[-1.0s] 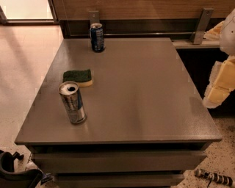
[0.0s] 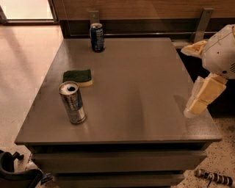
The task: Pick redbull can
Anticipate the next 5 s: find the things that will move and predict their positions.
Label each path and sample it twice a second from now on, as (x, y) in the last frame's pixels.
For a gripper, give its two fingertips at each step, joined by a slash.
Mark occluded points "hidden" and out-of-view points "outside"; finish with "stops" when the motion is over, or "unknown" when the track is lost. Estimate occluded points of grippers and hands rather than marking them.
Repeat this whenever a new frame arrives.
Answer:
robot gripper: (182, 51)/(187, 115) (167, 57)/(167, 116) (151, 64)/(148, 117) (151, 64)/(146, 117) (150, 65)/(144, 116) (133, 67)/(127, 118) (112, 69)/(104, 120) (99, 72)/(90, 126) (88, 75)/(79, 131) (79, 86)/(70, 121) (74, 91)/(66, 112)

